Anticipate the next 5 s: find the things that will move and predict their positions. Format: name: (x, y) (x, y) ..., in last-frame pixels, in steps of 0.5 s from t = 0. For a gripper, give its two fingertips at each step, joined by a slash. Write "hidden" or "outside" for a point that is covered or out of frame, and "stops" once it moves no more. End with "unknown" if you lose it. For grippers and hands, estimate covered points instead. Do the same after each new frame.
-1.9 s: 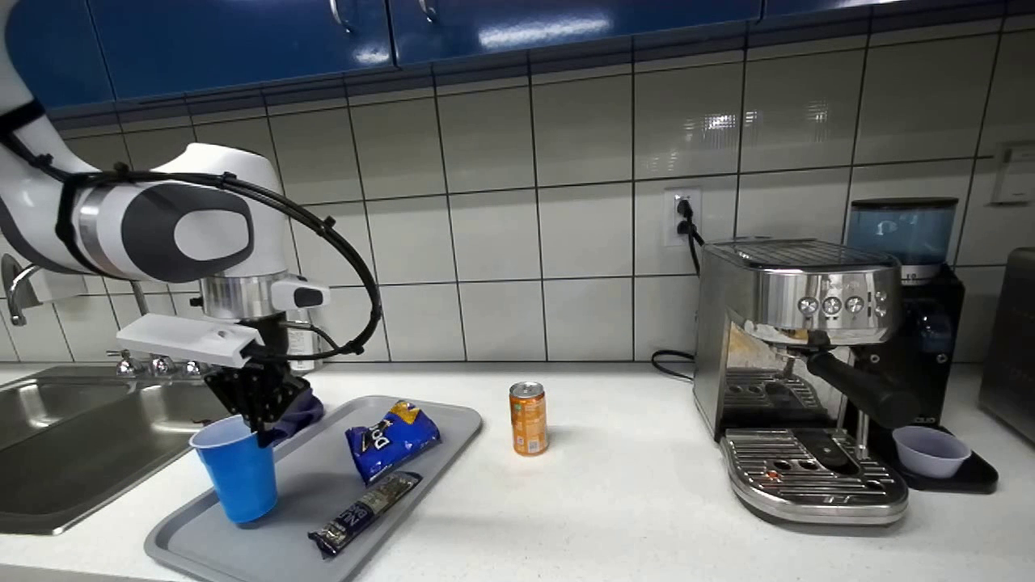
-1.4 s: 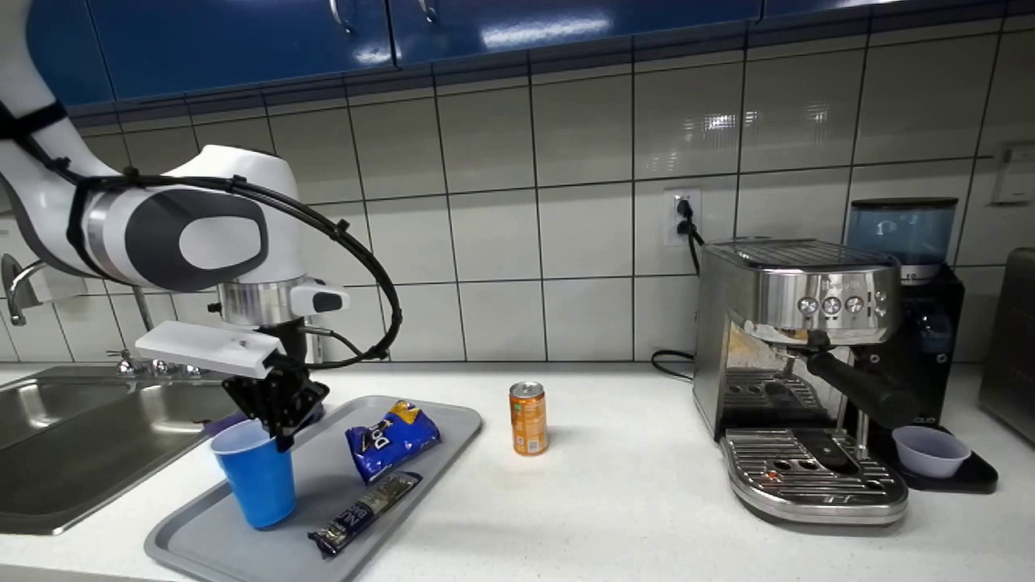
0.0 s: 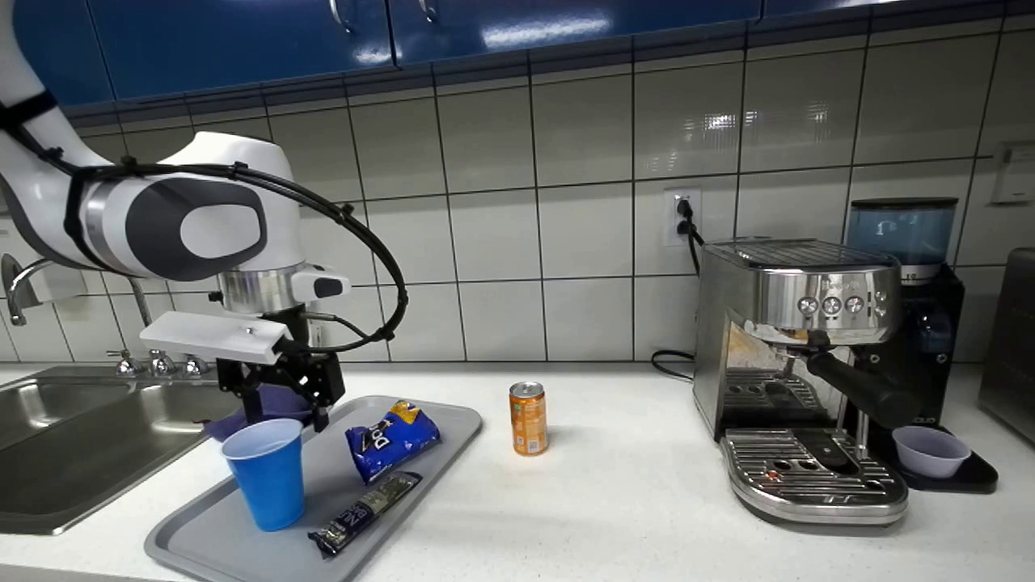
gripper: (321, 427)/(257, 422) (316, 391)/(252, 392) (301, 365)/(238, 368) (293, 362)/(233, 367) (289, 370)/(230, 376) (289, 370)/(231, 376) (291, 381)/(234, 387) (297, 389)/(241, 395) (302, 390)/(248, 396) (302, 392)/(250, 399) (301, 400)/(250, 408)

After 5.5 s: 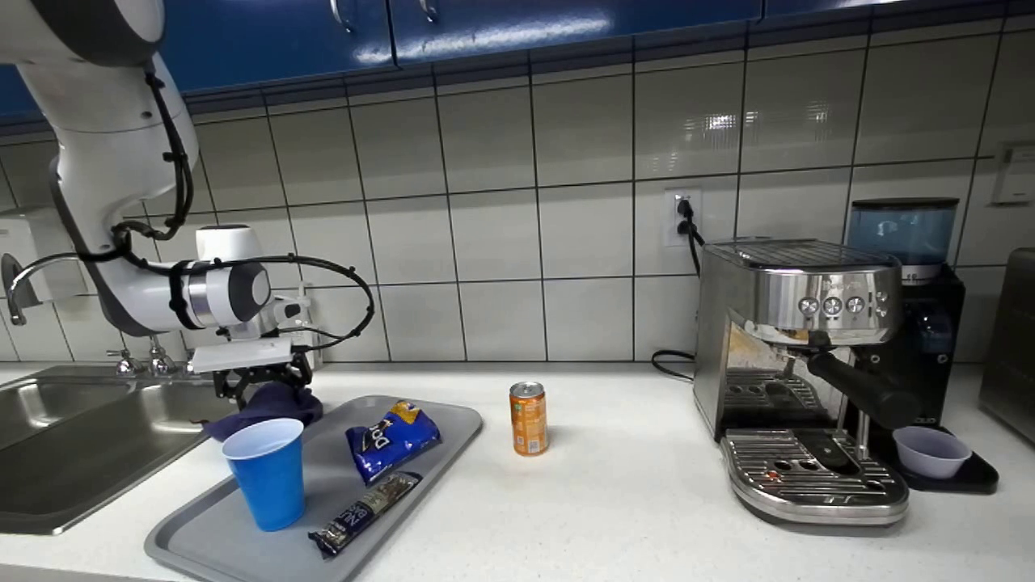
dark purple cloth: (268, 412) (267, 415) (267, 417) (262, 419) (257, 419) (257, 416) (261, 408) (267, 402) (275, 395) (289, 391) (313, 392)
gripper: (298, 403)/(247, 413) (295, 407)/(244, 418) (300, 412)/(249, 423) (291, 418)/(259, 425) (278, 421)/(273, 422) (276, 414)/(271, 415) (276, 401)/(271, 402) (276, 391)/(272, 392) (277, 382)/(273, 383) (291, 379)/(286, 380) (315, 378)/(311, 379)

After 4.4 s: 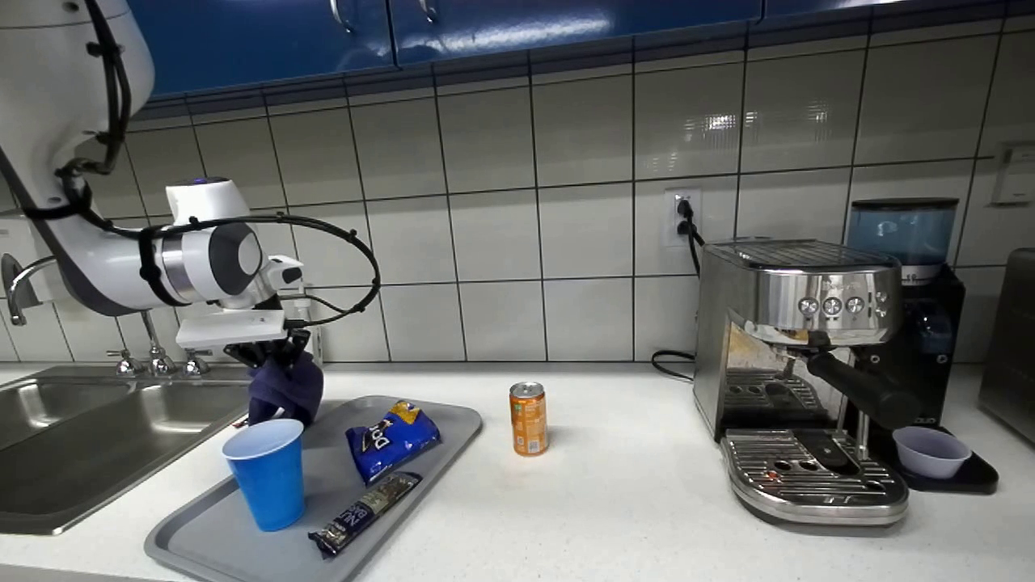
dark purple cloth: (285, 391) (307, 390) (335, 401) (334, 402) (332, 403) (331, 407) (329, 415) (333, 422) stops
gripper: (287, 380)/(282, 381) (310, 378)/(305, 378) (337, 381)/(333, 382) (356, 382)/(352, 382) (354, 382)/(350, 382) (315, 395)/(311, 395) (310, 409)/(306, 409) (328, 420)/(324, 420) (336, 419)/(318, 419) (344, 402)/(299, 403) (335, 380)/(286, 381)

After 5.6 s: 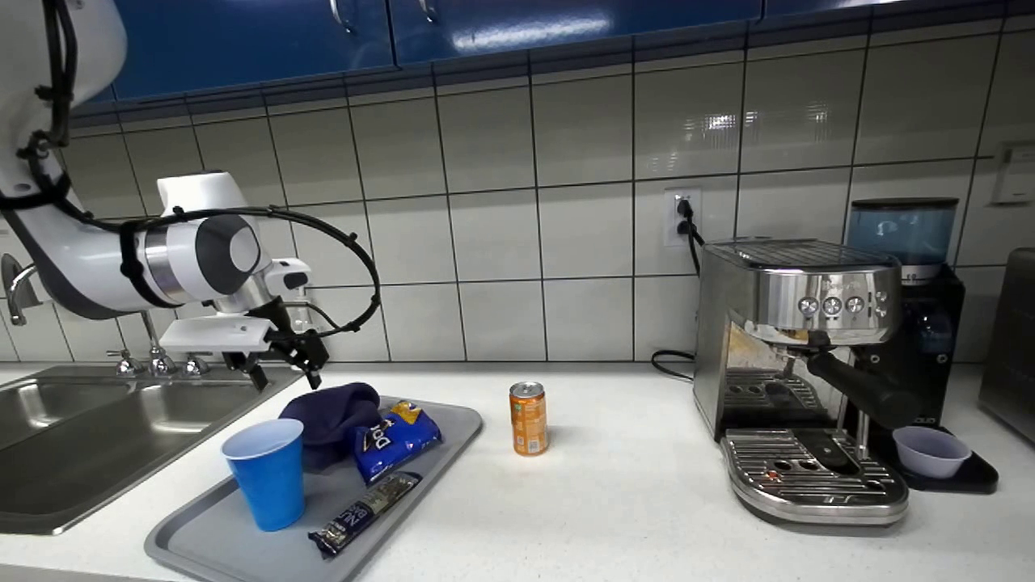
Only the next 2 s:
gripper: (315, 385)/(264, 388) (304, 383)/(249, 389) (290, 388)/(231, 397) (282, 387)/(221, 398) (274, 378)/(212, 389)

